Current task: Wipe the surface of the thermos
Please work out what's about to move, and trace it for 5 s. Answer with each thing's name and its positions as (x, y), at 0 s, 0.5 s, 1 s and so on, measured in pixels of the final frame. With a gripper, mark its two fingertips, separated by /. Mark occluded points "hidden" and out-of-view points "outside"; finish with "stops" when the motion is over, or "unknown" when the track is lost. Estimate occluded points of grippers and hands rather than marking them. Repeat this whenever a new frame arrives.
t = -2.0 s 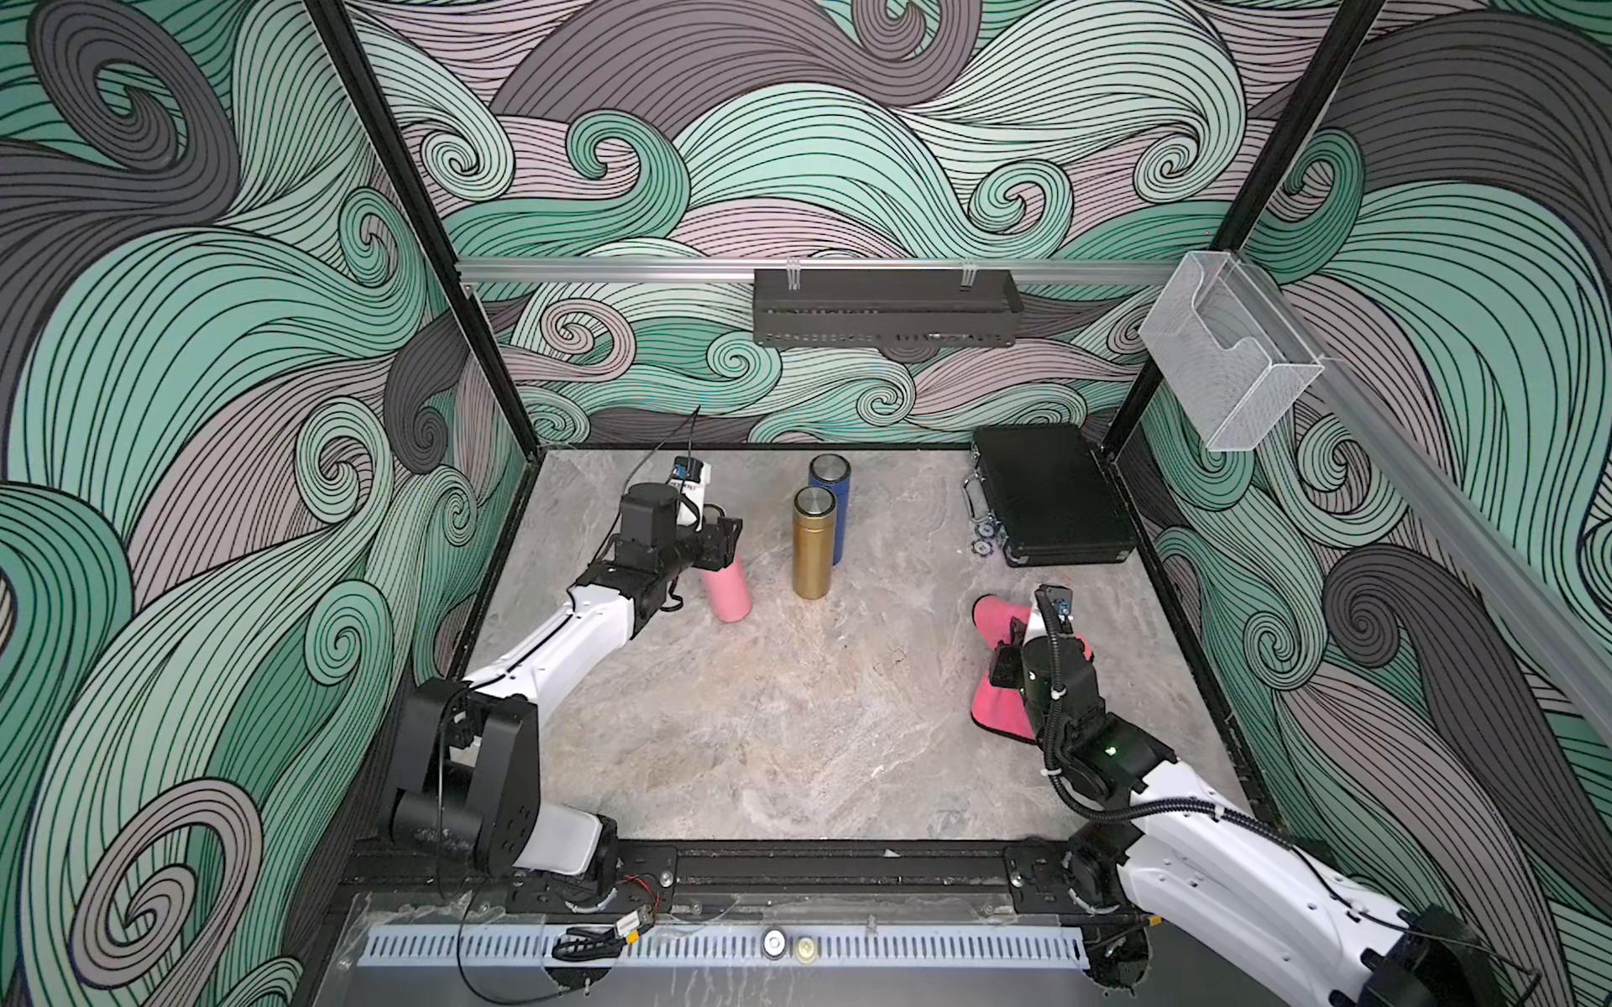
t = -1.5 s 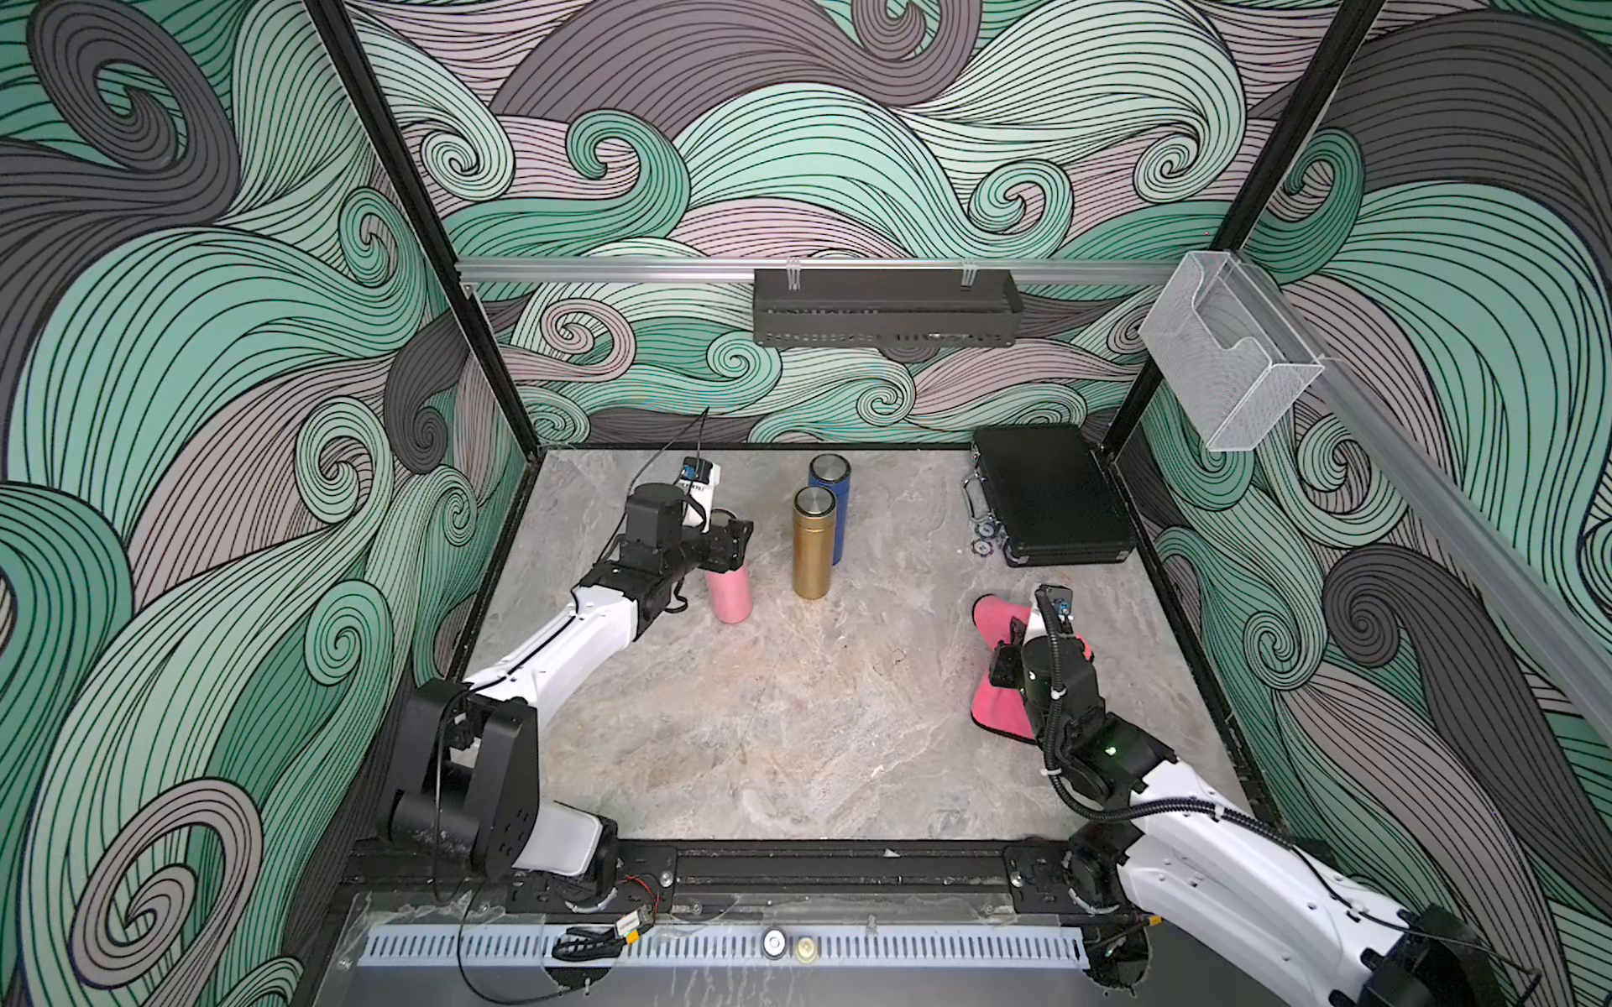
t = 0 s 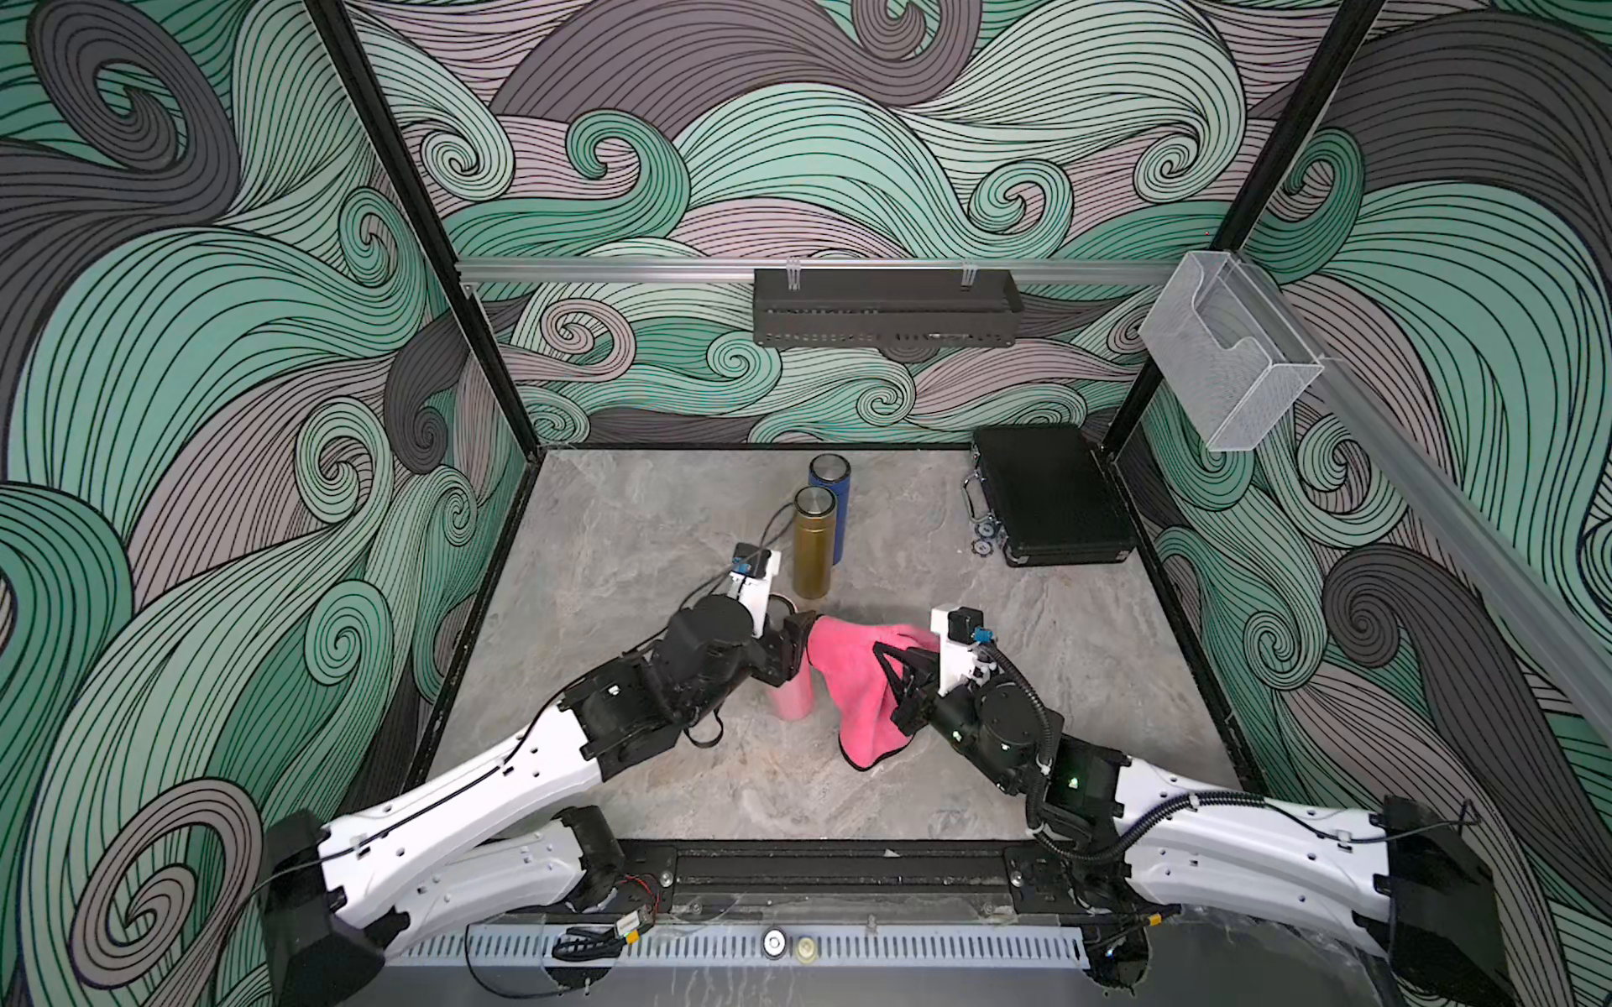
pink thermos: (783, 665) (809, 656) (827, 648) (827, 645) (826, 644) (828, 645) (836, 650) (846, 662) (857, 691) stops
pink cloth with black trim: (869, 682) (878, 703) (876, 685) (858, 692) (850, 709) (854, 718) (865, 708) (881, 697) (894, 715) (913, 666) (908, 671)
robot's left gripper: (769, 600)/(812, 615) (807, 605)/(852, 620) (804, 587)/(851, 600) (812, 580)/(858, 596) (813, 576)/(860, 592) (808, 572)/(855, 589) (818, 579)/(862, 603) (849, 590)/(887, 624) (877, 623)/(908, 665) stops
robot's right gripper: (877, 644)/(879, 644) (855, 649)/(856, 649) (854, 636)/(855, 636) (859, 669)/(860, 668) (832, 657)/(834, 656) (836, 663)/(838, 662) (850, 658)/(852, 658) (873, 635)/(875, 634) (870, 667)/(871, 667) (879, 641)/(880, 640) (886, 634)/(887, 633)

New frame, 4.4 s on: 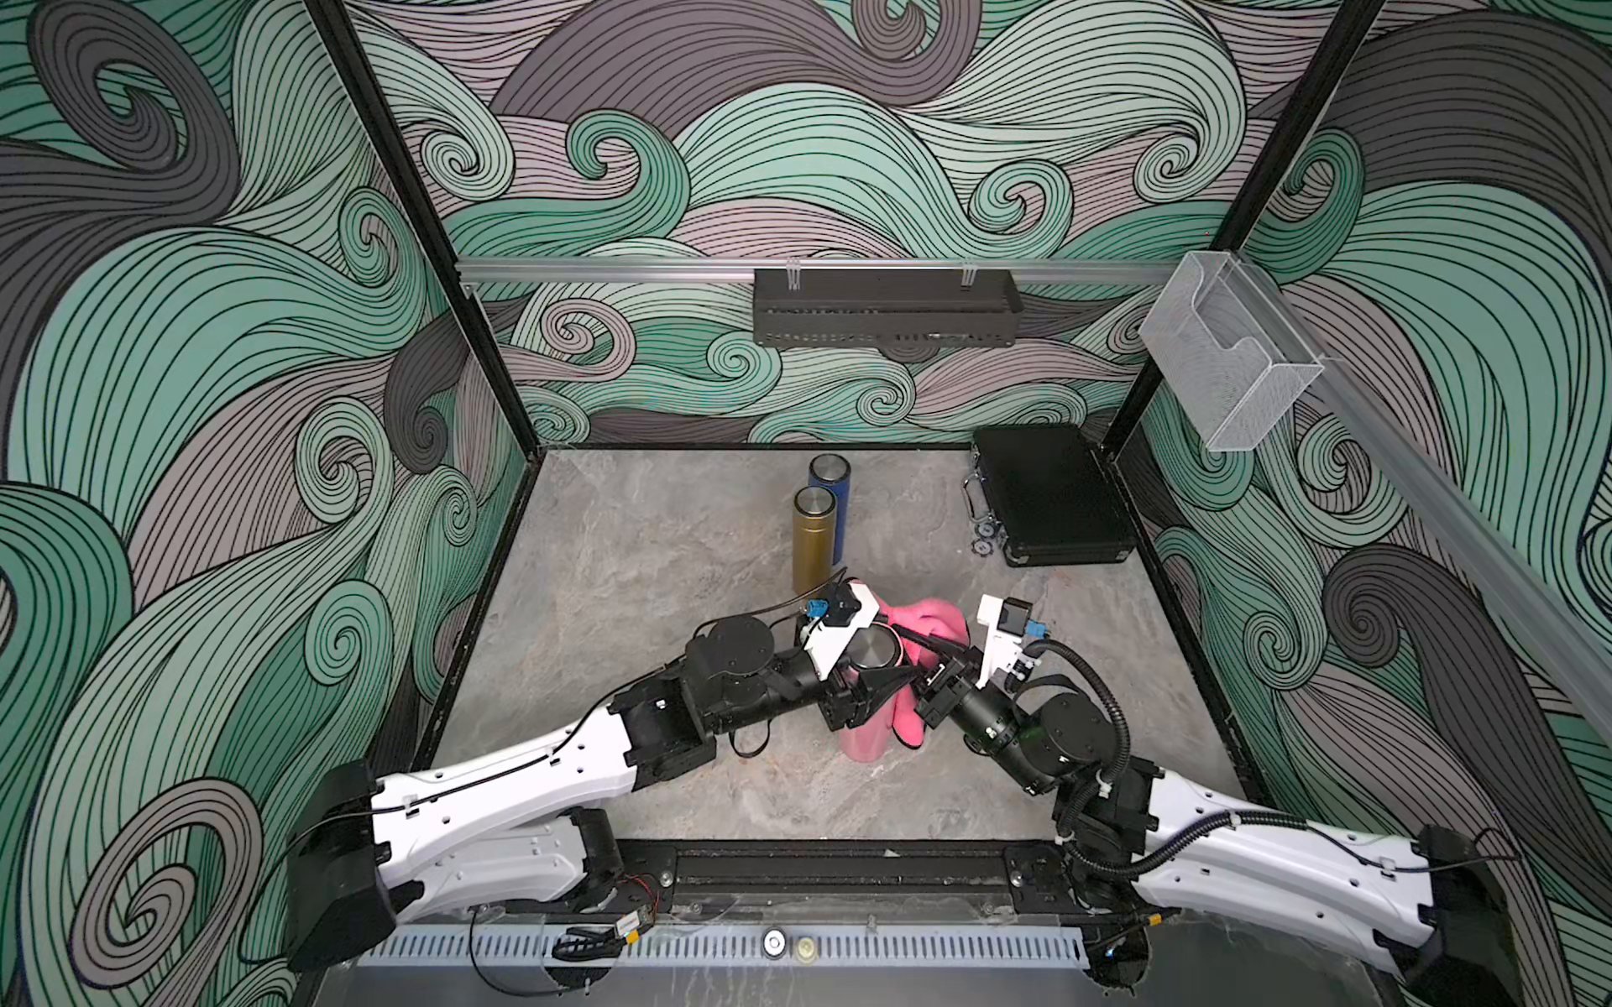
pink thermos: (869, 695) (862, 693) (857, 694) (858, 701) (860, 709) (861, 714) (856, 707) (852, 701) (847, 690) (832, 653) (821, 644)
pink cloth with black trim: (914, 665) (909, 670) (903, 673) (898, 667) (893, 660) (889, 660) (890, 686) (891, 712) (892, 689) (898, 672) (871, 700)
robot's left gripper: (888, 623)/(916, 669) (887, 623)/(913, 671) (888, 629)/(911, 679) (902, 645)/(915, 703) (901, 666)/(905, 726) (895, 671)/(891, 733) (900, 680)/(883, 738) (899, 668)/(887, 724) (894, 644)/(889, 701) (857, 576)/(881, 616) (835, 562)/(868, 591)
robot's right gripper: (889, 630)/(890, 630) (877, 655)/(878, 654) (872, 666)/(873, 666) (887, 635)/(888, 634) (875, 672)/(876, 671) (878, 644)/(879, 643) (887, 646)/(888, 645) (869, 674)/(870, 674) (871, 636)/(872, 635) (867, 643)/(867, 642) (845, 678)/(847, 677)

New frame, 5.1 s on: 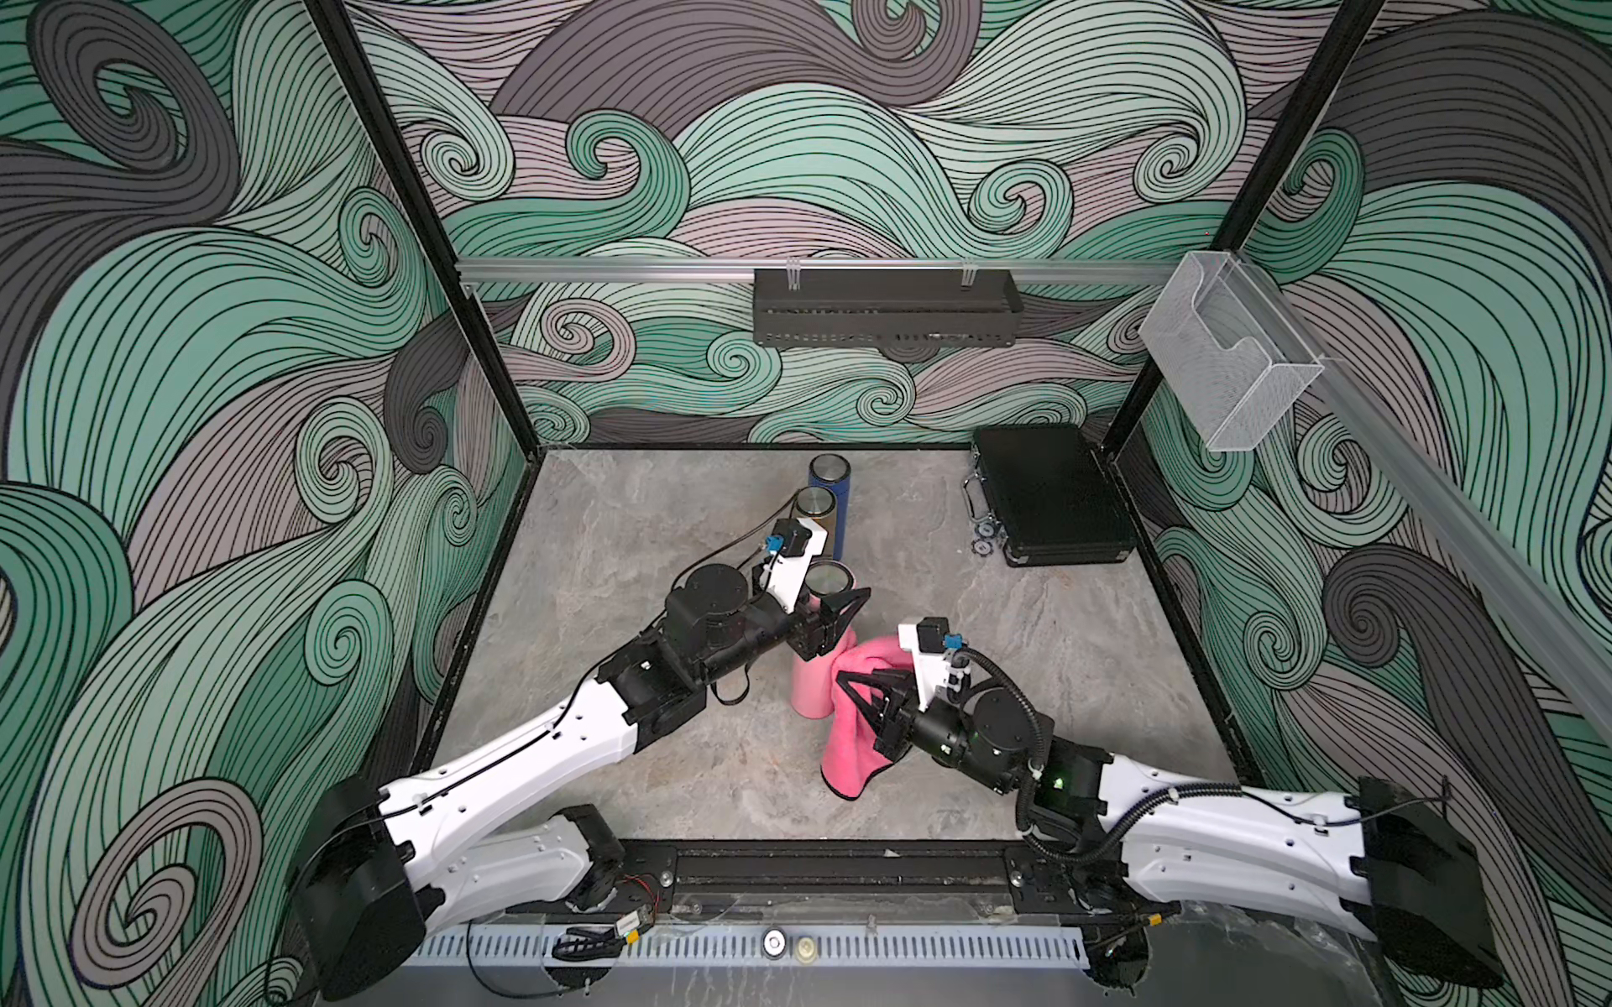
pink thermos: (819, 644) (816, 634) (817, 619) (801, 613) (795, 596) (783, 593) (779, 586) (779, 574) (781, 577) (785, 582) (791, 599)
pink cloth with black trim: (864, 707) (821, 705) (792, 726) (801, 732) (763, 719) (754, 707) (756, 696) (739, 684) (730, 682) (732, 678) (781, 671)
robot's left gripper: (834, 563)/(868, 592) (813, 558)/(857, 575) (818, 548)/(869, 556) (771, 544)/(823, 547) (747, 542)/(797, 533) (728, 553)/(776, 532) (728, 562)/(774, 540) (729, 559)/(769, 529) (719, 570)/(757, 538) (716, 569)/(752, 535) (704, 565)/(739, 532)
robot's right gripper: (838, 675)/(840, 674) (796, 676)/(797, 674) (788, 652)/(789, 650) (779, 689)/(780, 688) (760, 677)/(762, 675) (760, 637)/(761, 635) (758, 645)/(759, 643) (737, 613)/(738, 611) (749, 627)/(750, 625) (722, 614)/(724, 612) (792, 624)/(794, 623)

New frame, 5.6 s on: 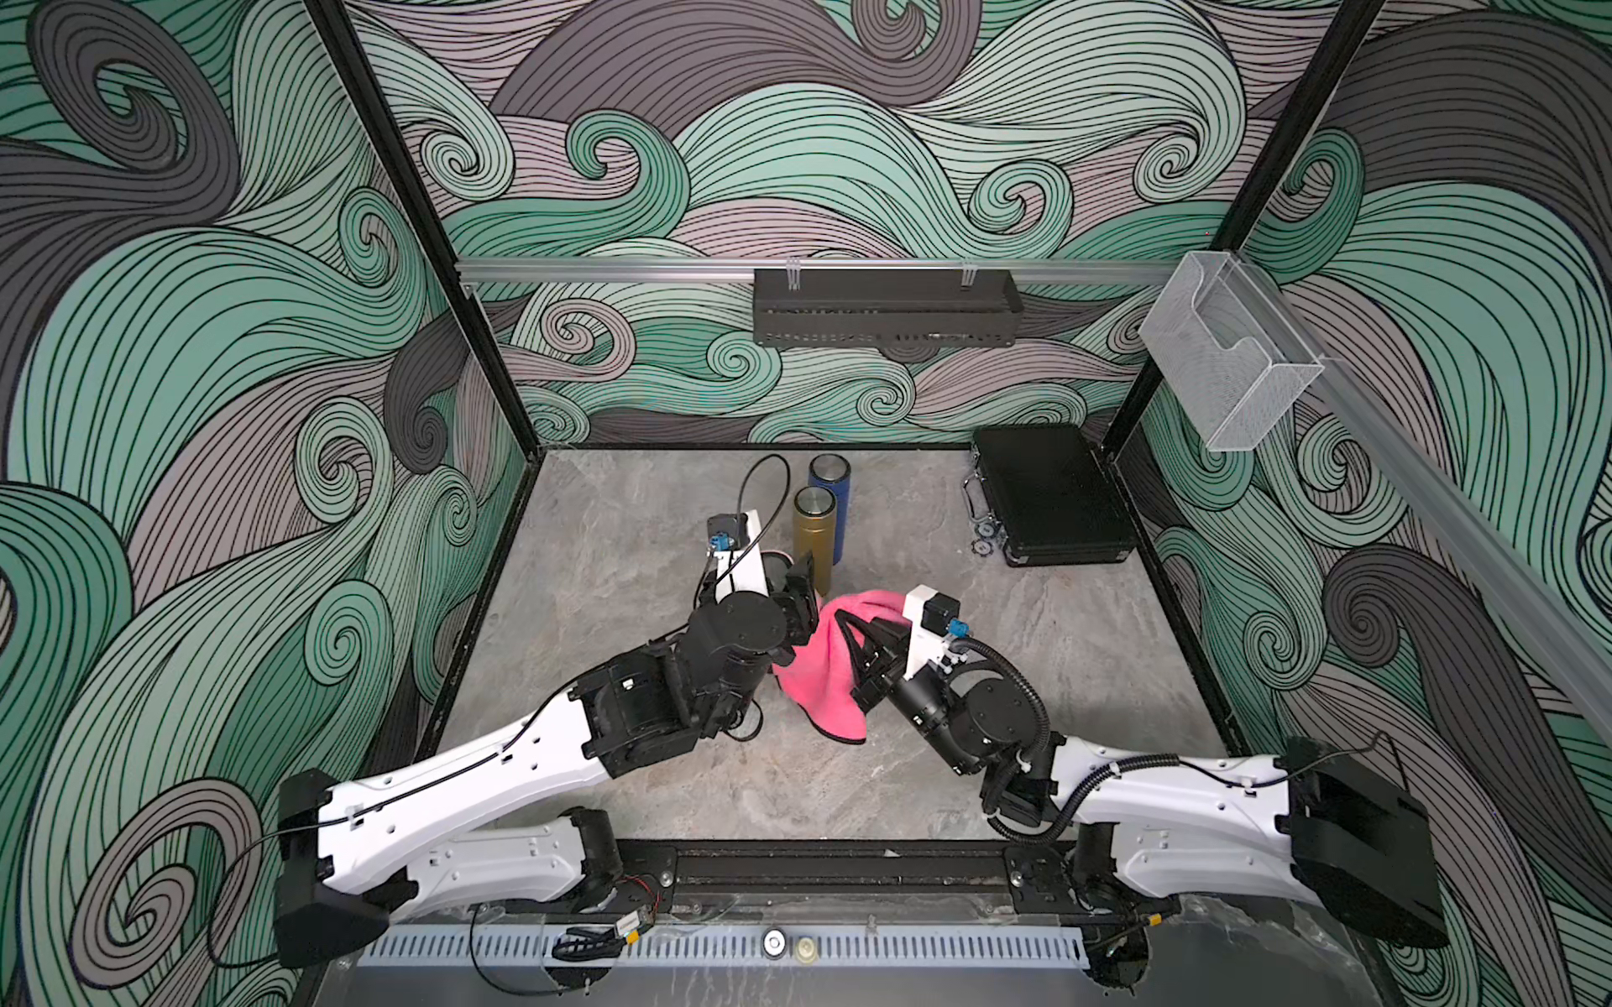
pink thermos: (798, 619) (822, 653) (846, 687) (844, 716) (831, 713) (809, 715) (812, 711) (817, 714) stops
pink cloth with black trim: (839, 662) (863, 675) (887, 687) (900, 663) (876, 664) (871, 686) (865, 684) (864, 677) (864, 671) stops
robot's left gripper: (760, 557)/(810, 557) (832, 579)/(876, 608) (865, 611)/(899, 653) (865, 690)/(883, 742) (869, 668)/(888, 720) (852, 660)/(873, 708) (854, 664)/(872, 713) (844, 656)/(865, 700) (841, 656)/(862, 700) (853, 660)/(870, 706) (852, 662)/(870, 709)
robot's right gripper: (841, 610)/(842, 609) (856, 601)/(858, 600) (855, 642)/(857, 642) (905, 614)/(906, 613) (850, 683)/(851, 681) (858, 680)/(859, 678) (838, 691)/(840, 689) (834, 691)/(836, 690) (844, 661)/(846, 660) (812, 679)/(813, 678) (819, 688)/(820, 686)

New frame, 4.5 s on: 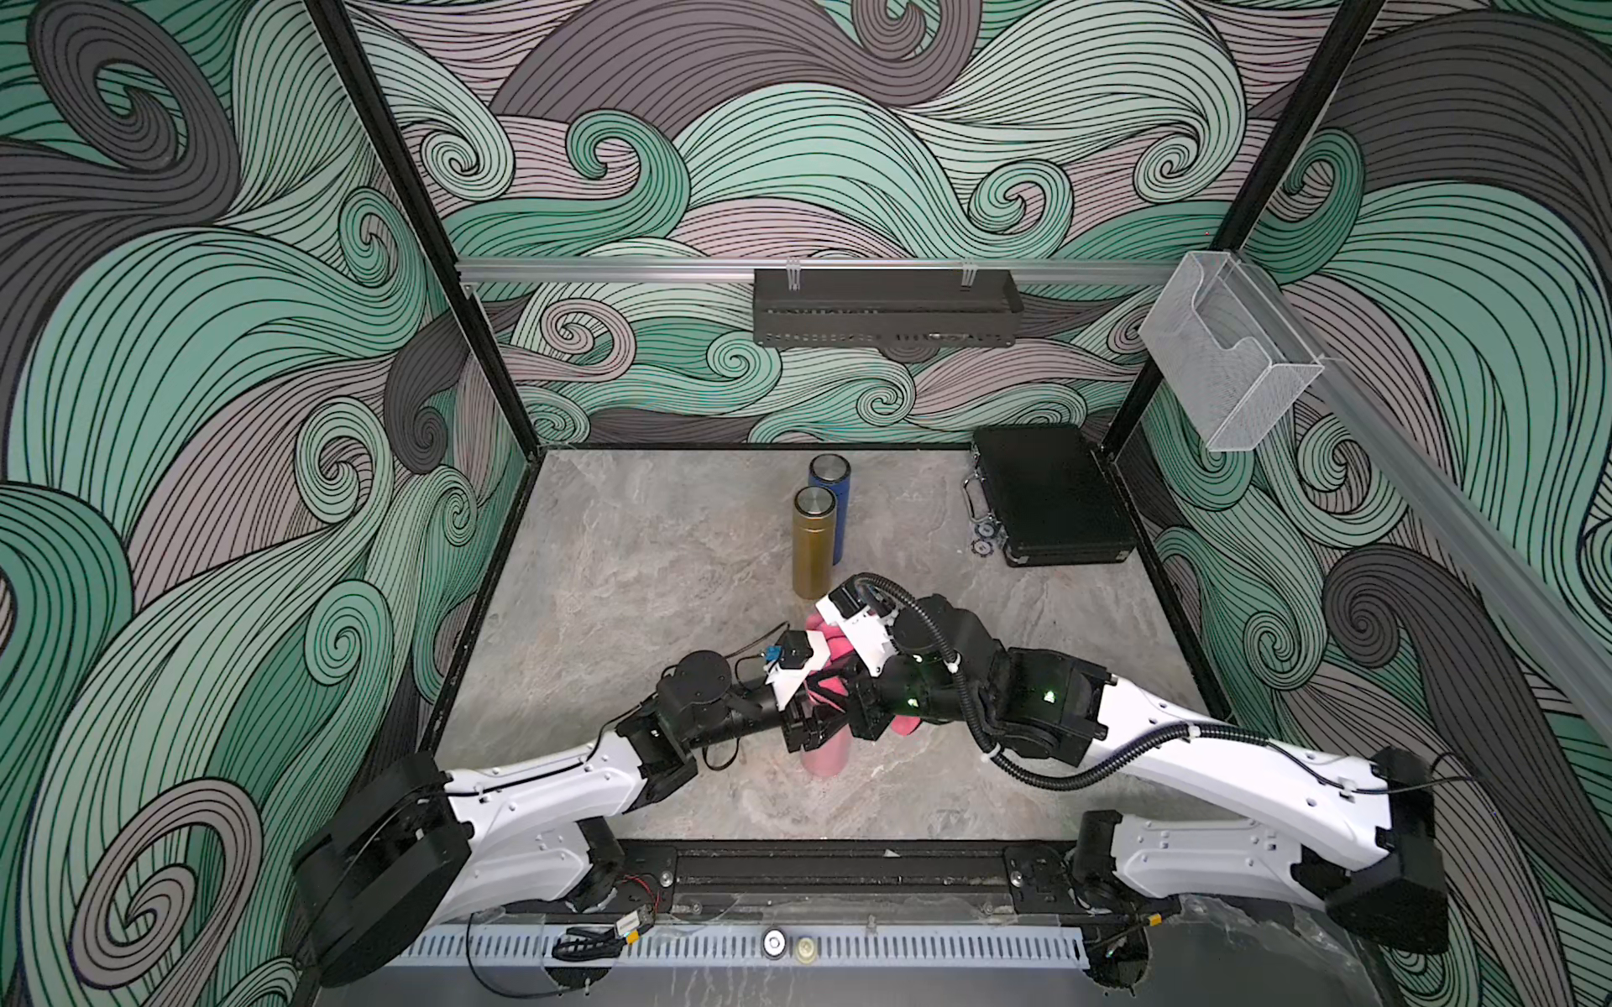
pink thermos: (826, 723) (826, 723) (826, 723) (827, 722) (829, 710) (832, 661) (833, 619) (829, 594) stops
pink cloth with black trim: (864, 665) (872, 666) (874, 668) (883, 686) (907, 712) (934, 707) (924, 699) (868, 691) (858, 695) (860, 686) (846, 698)
robot's left gripper: (853, 660)/(870, 706) (852, 662)/(870, 709) (853, 661)/(870, 708) (854, 659)/(871, 705) (852, 658)/(870, 704) (851, 648)/(870, 694) (826, 506)/(864, 548) (824, 505)/(863, 535) (807, 494)/(848, 518) stops
robot's right gripper: (812, 679)/(813, 678) (819, 688)/(820, 686) (852, 662)/(853, 661) (841, 655)/(843, 654) (852, 672)/(853, 671) (913, 654)/(915, 653) (908, 684)/(909, 684) (869, 661)/(870, 660) (879, 648)/(881, 647) (841, 665)/(842, 664) (863, 661)/(864, 660)

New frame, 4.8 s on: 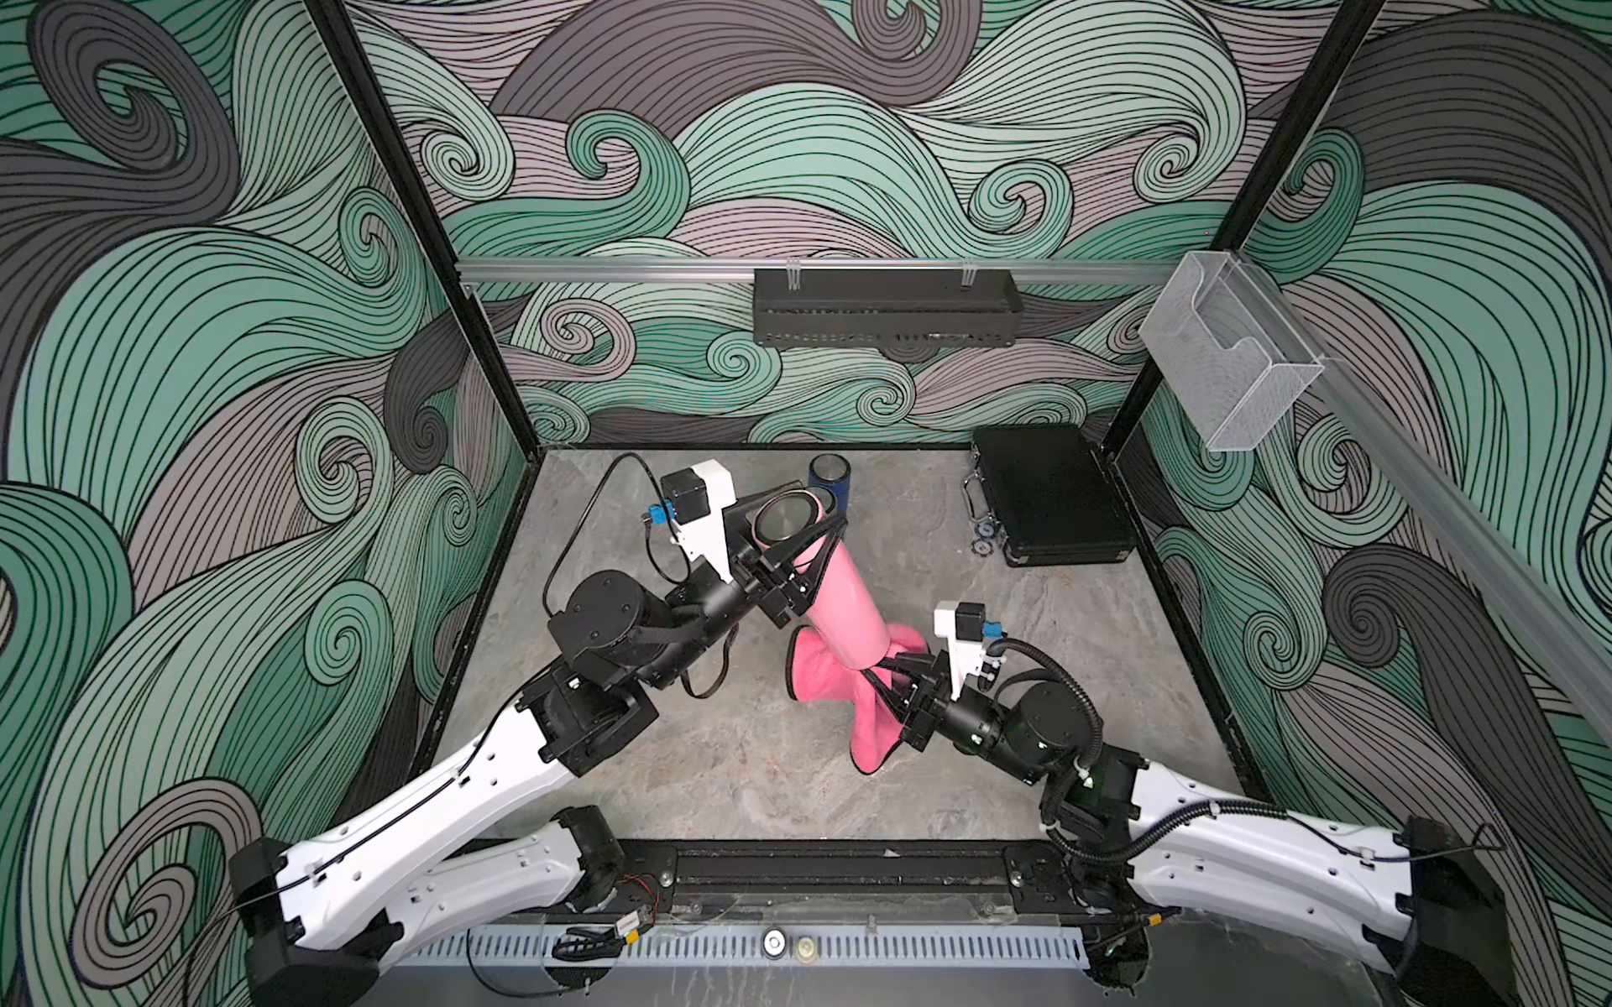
pink thermos: (829, 584) (827, 588) (834, 579) (810, 584) (782, 586) (743, 584) (736, 575) (741, 575) stops
pink cloth with black trim: (859, 687) (827, 714) (848, 695) (878, 673) (918, 655) (946, 664) (951, 675) (950, 682) stops
robot's left gripper: (804, 488)/(843, 517) (818, 490)/(858, 520) (807, 490)/(846, 522) (783, 507)/(823, 535) (767, 513)/(813, 539) (722, 525)/(764, 534) (711, 509)/(749, 512) (721, 512)/(760, 518) (717, 496)/(775, 506) (682, 469)/(746, 477) (600, 521)/(672, 511)
robot's right gripper: (858, 658)/(858, 657) (844, 667)/(845, 666) (858, 643)/(859, 642) (875, 637)/(877, 636) (910, 625)/(912, 625) (947, 624)/(949, 624) (948, 627)/(950, 627) (937, 645)/(939, 645) (886, 667)/(947, 654) (909, 650)/(969, 636) (964, 568)/(1035, 575)

